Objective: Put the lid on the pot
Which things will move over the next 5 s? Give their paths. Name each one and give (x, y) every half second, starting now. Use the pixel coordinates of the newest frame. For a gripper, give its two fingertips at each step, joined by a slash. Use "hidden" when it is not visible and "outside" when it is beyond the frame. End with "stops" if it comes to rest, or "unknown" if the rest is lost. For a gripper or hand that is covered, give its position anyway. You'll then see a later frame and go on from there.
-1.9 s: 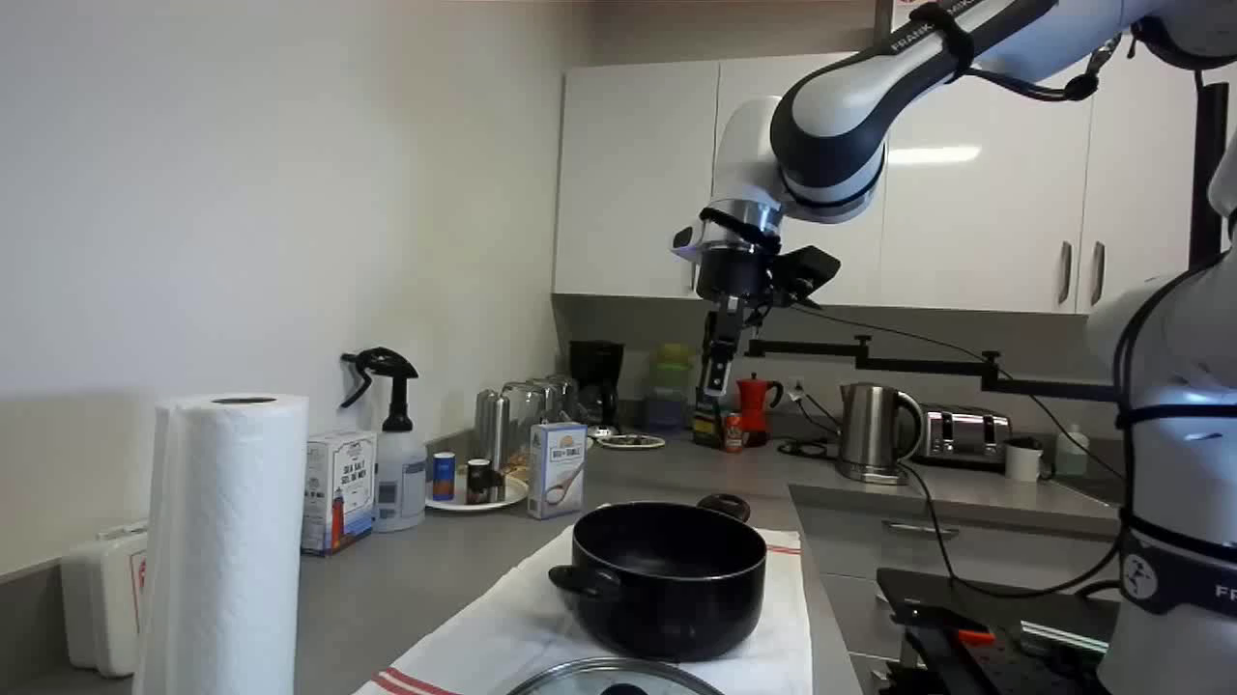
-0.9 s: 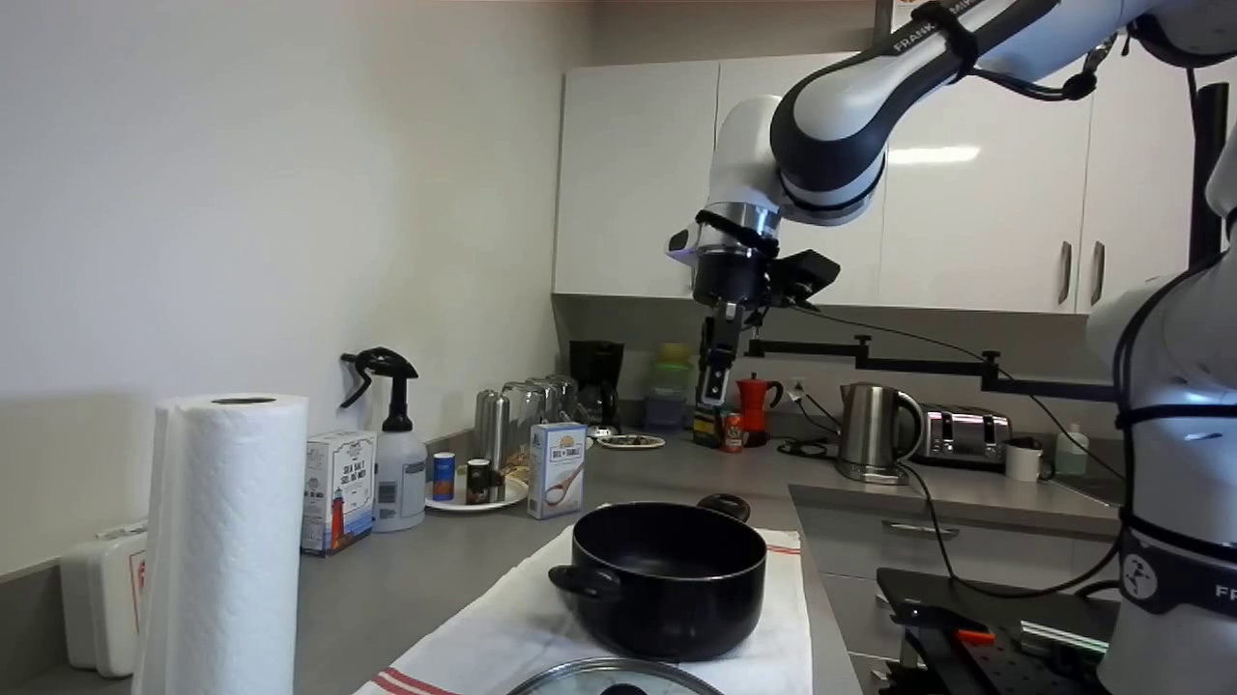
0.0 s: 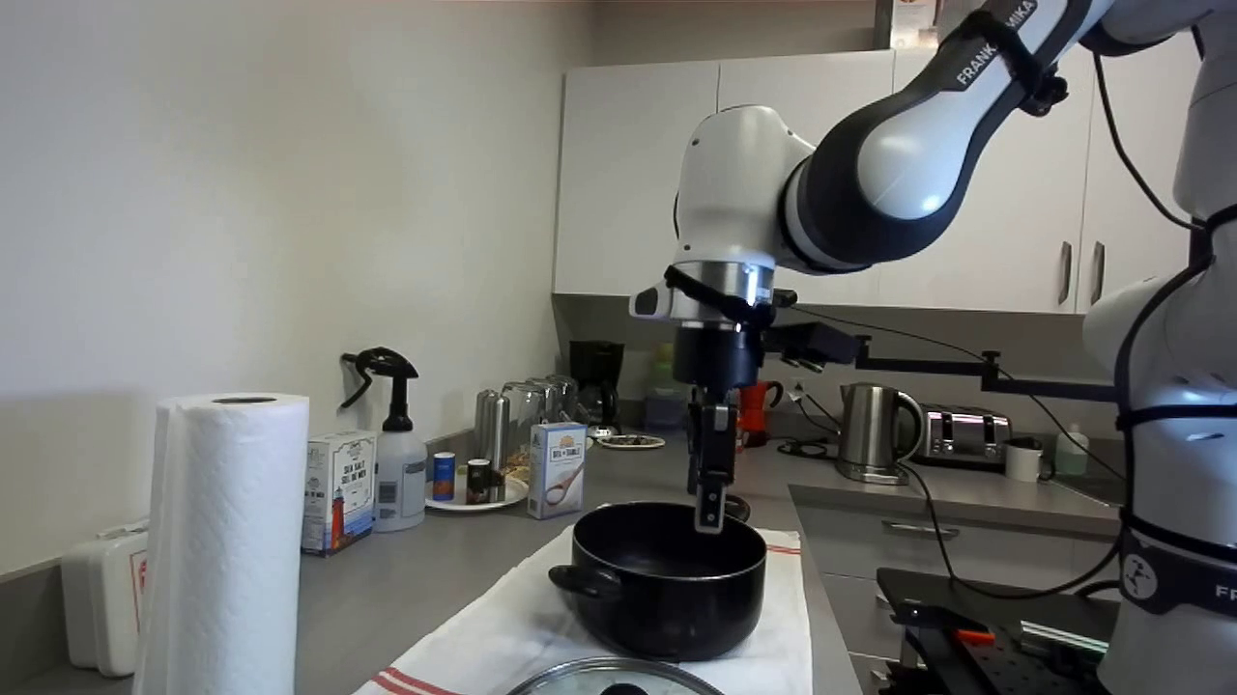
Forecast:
gripper: (695, 495)/(704, 528) (681, 558)/(691, 609) (643, 610)/(642, 668) (630, 658)/outside (635, 692)/outside (622, 685)/outside outside outside outside outside (595, 692)/outside

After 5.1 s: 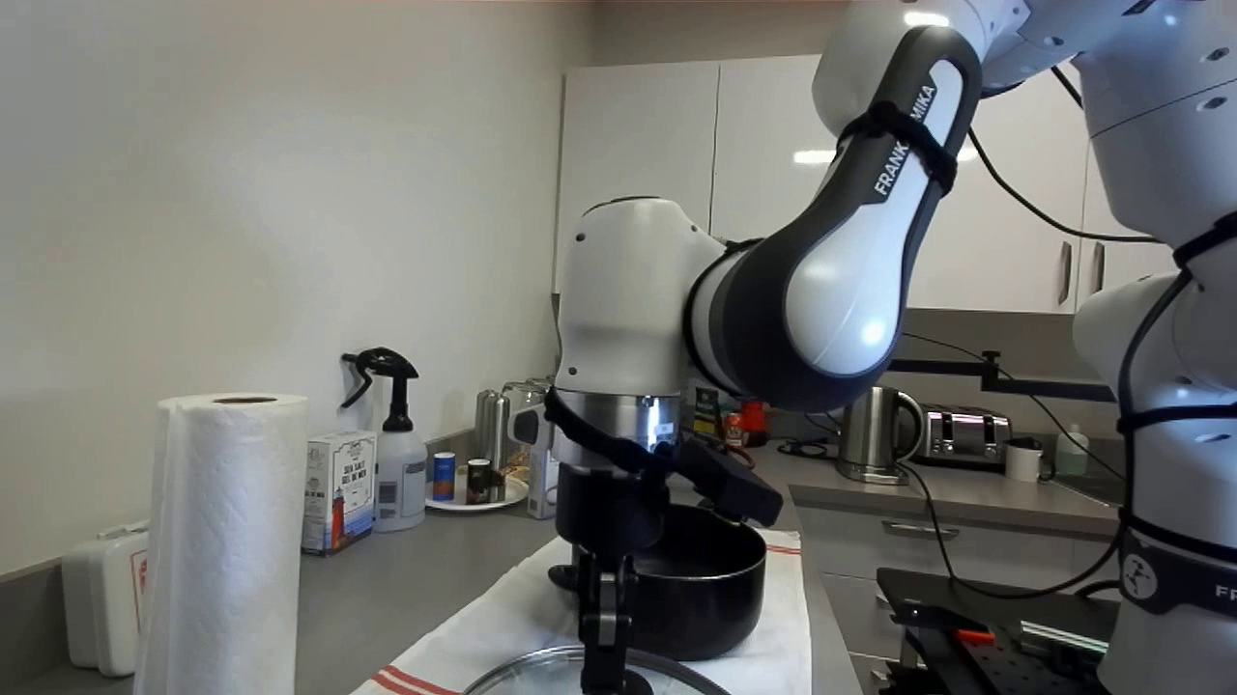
glass lid with black knob: (597, 685) (605, 679) (611, 672) (613, 650) (616, 612) (626, 570) (637, 530) (653, 512) (667, 508) (676, 520) (678, 527)
gripper: (596, 689)/outside (603, 658)/outside (604, 628)/(608, 667) (601, 592)/(603, 628) (604, 546)/(599, 573) (617, 508)/(607, 528) (631, 478)/(618, 492) (651, 470)/(636, 481) (665, 469)/(647, 478) (674, 481)/(656, 490) (678, 487)/(660, 497)

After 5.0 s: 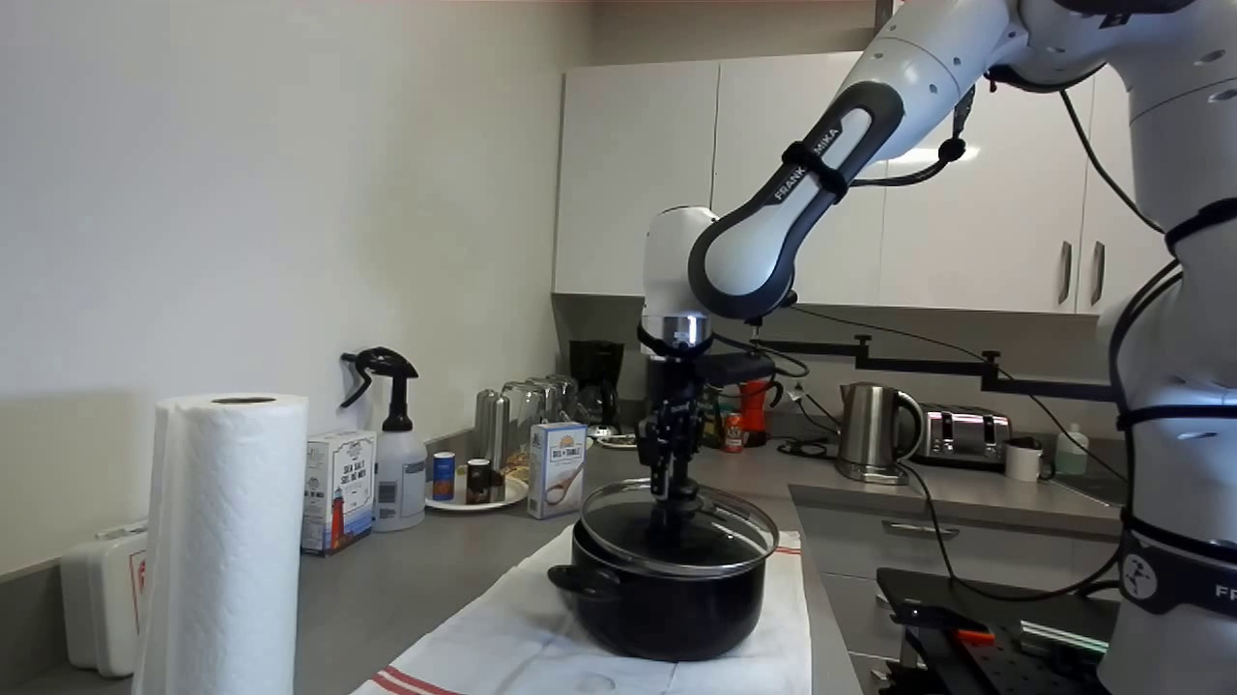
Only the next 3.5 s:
gripper: (678, 487)/(660, 497) (675, 490)/(656, 499) (671, 489)/(652, 498) (669, 492)/(650, 502) (669, 495)/(650, 505) (666, 501)/(647, 510) (666, 502)/(647, 510) (667, 487)/(631, 501)

